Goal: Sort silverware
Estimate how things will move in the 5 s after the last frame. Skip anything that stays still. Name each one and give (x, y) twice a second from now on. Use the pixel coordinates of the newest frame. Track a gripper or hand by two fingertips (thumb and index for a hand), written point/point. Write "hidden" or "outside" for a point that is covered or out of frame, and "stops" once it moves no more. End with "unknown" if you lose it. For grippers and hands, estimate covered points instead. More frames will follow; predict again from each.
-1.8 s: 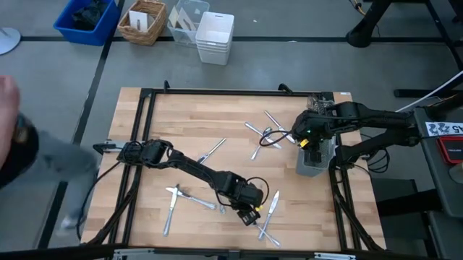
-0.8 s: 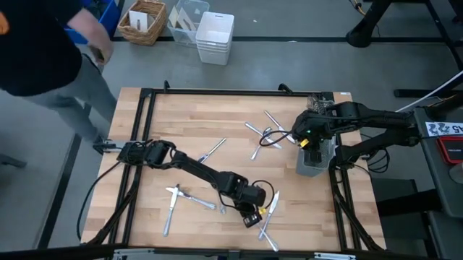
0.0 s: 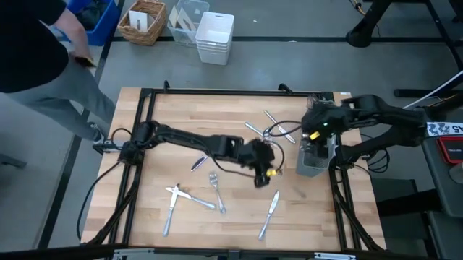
silver fork: (289, 182) (295, 121) (297, 102) (300, 105) (302, 108) (304, 110) (305, 110) (305, 110) (305, 110) (305, 110) (304, 106)
person's hand: (81, 60)/(91, 68) (67, 58)/(75, 67) (61, 61)/(70, 67) (64, 52)/(73, 61) (54, 31)/(37, 46) (60, 33)/(43, 43) (62, 34)/(46, 44) (61, 35)/(45, 46) (61, 36)/(45, 47) (61, 36)/(45, 47) (59, 34)/(48, 43)
robot's left gripper: (272, 168)/(272, 168) (290, 113)/(290, 113) (293, 94)/(293, 94) (294, 102)/(294, 102) (294, 101)/(294, 101) (295, 105)/(295, 105) (296, 106)/(296, 106) (296, 106)/(296, 106) (296, 106)/(296, 106) (296, 105)/(296, 105) (294, 100)/(294, 100)
robot's right gripper: (302, 140)/(303, 133) (310, 114)/(312, 107) (311, 111)/(313, 105) (307, 104)/(311, 98) (311, 111)/(317, 109) (315, 110)/(321, 109) (329, 112)/(335, 112) (334, 115)/(340, 116) (333, 121)/(339, 121) (330, 124)/(331, 124) (328, 125)/(328, 124)

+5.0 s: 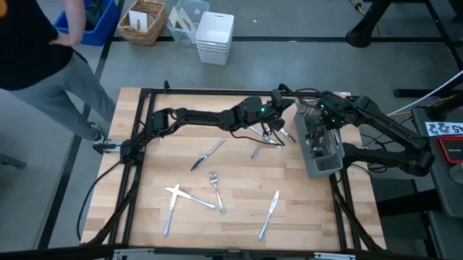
person's hand: (59, 34)/(48, 43) (58, 33)/(47, 43) (57, 34)/(46, 45) (56, 34)/(45, 45) (47, 39)/(33, 48) (39, 37)/(24, 45) (33, 15)/(19, 21) outside outside outside outside
robot's left gripper: (294, 100)/(294, 100) (293, 104)/(293, 104) (293, 105)/(293, 105) (293, 108)/(293, 108) (293, 112)/(293, 112) (294, 110)/(293, 114) (291, 110)/(290, 116) (260, 125)/(259, 131) (224, 147)/(223, 152) (256, 147)/(258, 152) (262, 139)/(265, 144)
robot's right gripper: (328, 125)/(328, 124) (326, 125)/(328, 124) (326, 119)/(328, 119) (325, 122)/(327, 122) (323, 128)/(325, 128) (322, 128)/(326, 127) (324, 129)/(329, 128) (328, 119)/(334, 117) (329, 114)/(334, 111) stops

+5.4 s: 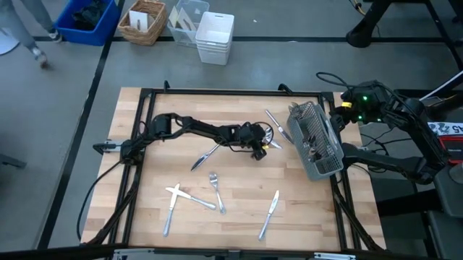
silver spoon: (261, 143) (264, 144) (271, 151) (279, 142) (283, 129) (283, 125) (283, 122) (283, 120) (284, 119) (288, 119) (301, 121)
robot's left gripper: (263, 140)/(265, 144) (264, 143)/(264, 144) (271, 152)/(271, 152) (286, 153)/(286, 153) (288, 123)/(288, 124) (287, 120)/(287, 120) (286, 116)/(286, 117) (286, 116)/(286, 117) (285, 115)/(285, 116) (284, 116)/(286, 121) (278, 132)/(280, 137)
robot's right gripper: (329, 113)/(334, 110) (329, 113)/(334, 110) (327, 117)/(331, 113) (319, 126)/(320, 122) (316, 120)/(319, 117) (306, 115)/(308, 113) (301, 114)/(303, 111) (295, 113)/(297, 110) (296, 112)/(297, 111) (302, 112)/(302, 112) (318, 122)/(318, 122)

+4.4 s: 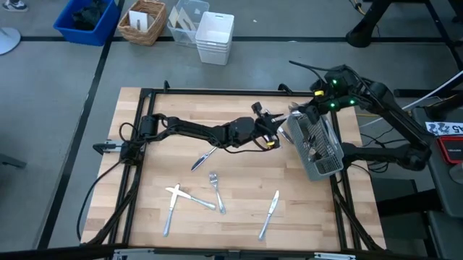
silver spoon: (285, 118) (298, 120) (311, 122) (322, 124) (324, 127) (327, 129) (323, 130) (313, 131) (299, 133) (288, 136) (290, 137)
robot's left gripper: (284, 114)/(286, 118) (281, 131)/(282, 137) (275, 131)/(276, 136) (283, 138)/(284, 144) (283, 138)/(284, 144) (283, 138)/(284, 143) (294, 126)/(296, 133) (296, 122)/(297, 129) (292, 112)/(294, 118) (288, 112)/(290, 117) (287, 121)/(289, 125)
robot's right gripper: (299, 111)/(299, 111) (315, 120)/(316, 120) (337, 114)/(337, 114) (342, 116)/(342, 115) (343, 116)/(343, 115) (345, 115)/(345, 115) (342, 119)/(342, 118) (324, 121)/(324, 120) (307, 117)/(307, 116) (292, 122)/(292, 121) (293, 124)/(293, 124)

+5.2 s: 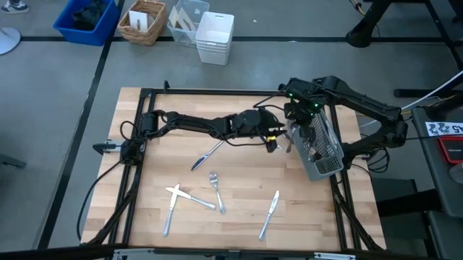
silver spoon: (293, 136) (285, 139) (284, 139) (285, 135) (284, 134) (284, 135) (286, 138) (292, 147) (296, 164) (303, 168) (307, 162)
robot's left gripper: (285, 125)/(287, 130) (286, 124)/(288, 129) (285, 127)/(286, 129) (285, 127)/(285, 127) (285, 128)/(285, 128) (286, 128)/(286, 128) (288, 130)/(288, 130) (296, 137)/(296, 137) (298, 158)/(298, 158) (308, 168)/(308, 168) (313, 159)/(313, 159)
robot's right gripper: (295, 124)/(295, 124) (288, 127)/(288, 126) (286, 128)/(286, 127) (285, 128)/(285, 125) (284, 128)/(284, 121) (281, 114)/(281, 107) (294, 137)/(293, 129) (309, 165)/(304, 157) (313, 170)/(308, 162) (308, 174)/(304, 166) (303, 177)/(299, 169)

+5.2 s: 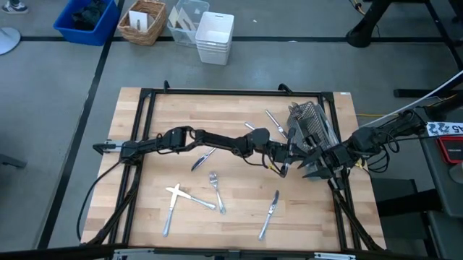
silver spoon: (307, 160) (307, 154) (306, 151) (304, 149) (304, 149) (304, 149) (305, 149) (308, 149) stops
robot's left gripper: (313, 157)/(312, 158) (312, 155)/(312, 155) (312, 149)/(312, 150) (312, 149)/(312, 150) (312, 150)/(311, 150) (312, 149)/(312, 150) (312, 147)/(311, 152) (313, 145)/(312, 150) (302, 143)/(301, 147) (244, 145)/(244, 149) (218, 148)/(219, 152)
robot's right gripper: (303, 177)/(299, 169) (293, 165)/(291, 157) (290, 164)/(289, 156) (290, 158)/(289, 150) (291, 158)/(291, 151) (292, 158)/(292, 151) (293, 157)/(293, 150) (295, 155)/(295, 148) (295, 155)/(295, 148) stops

